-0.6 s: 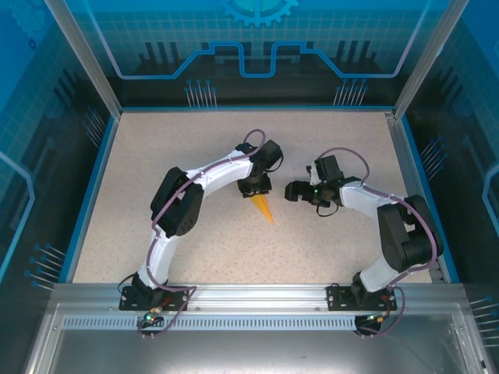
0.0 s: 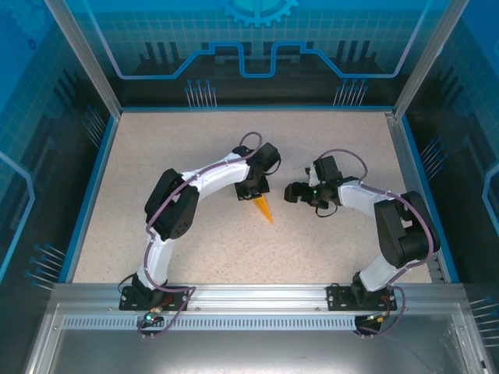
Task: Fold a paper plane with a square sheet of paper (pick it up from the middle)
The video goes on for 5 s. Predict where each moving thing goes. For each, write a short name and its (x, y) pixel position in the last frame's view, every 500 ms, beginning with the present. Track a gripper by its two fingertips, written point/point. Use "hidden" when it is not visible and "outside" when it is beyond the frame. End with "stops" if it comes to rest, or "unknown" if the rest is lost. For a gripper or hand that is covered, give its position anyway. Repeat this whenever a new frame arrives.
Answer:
orange paper plane: (260, 197) (269, 196) (276, 195) (273, 198) (272, 199) (272, 199) (271, 199) stops
robot's left gripper: (252, 197)/(252, 197) (259, 187)/(259, 187) (266, 195)/(266, 195) (264, 199)/(265, 199) (262, 200)/(262, 200) (262, 200)/(262, 200) (261, 201)/(261, 201) (261, 201)/(261, 201) (251, 205)/(258, 202) (223, 202)/(240, 195) (211, 205)/(234, 195)
robot's right gripper: (288, 197)/(308, 201) (290, 188)/(311, 193) (289, 189)/(301, 193) (272, 198)/(282, 200) (271, 205)/(283, 206) (266, 210)/(278, 211) (265, 208)/(277, 209) (272, 209)/(278, 209) (273, 206)/(274, 206) (269, 209)/(274, 209) (270, 209)/(273, 209)

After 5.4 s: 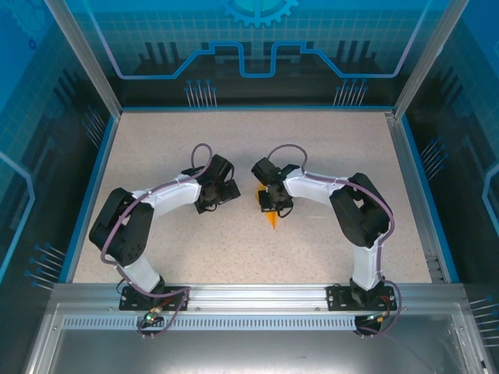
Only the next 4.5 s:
orange paper plane: (267, 200) (263, 165) stops
robot's left gripper: (207, 205)/(231, 194) (203, 203)/(227, 192) (202, 205)/(226, 194) (202, 205)/(226, 194) (189, 188)/(215, 178) (149, 188)/(175, 176) (150, 189)/(176, 183) (158, 177)/(183, 175) (159, 177)/(185, 174) (163, 175)/(188, 174)
robot's right gripper: (270, 208)/(271, 208) (264, 174)/(266, 174) (261, 178)/(264, 177) (260, 178)/(265, 177) (272, 141)/(299, 141) (339, 172)/(367, 178) (339, 176)/(367, 179) (329, 173)/(356, 173) stops

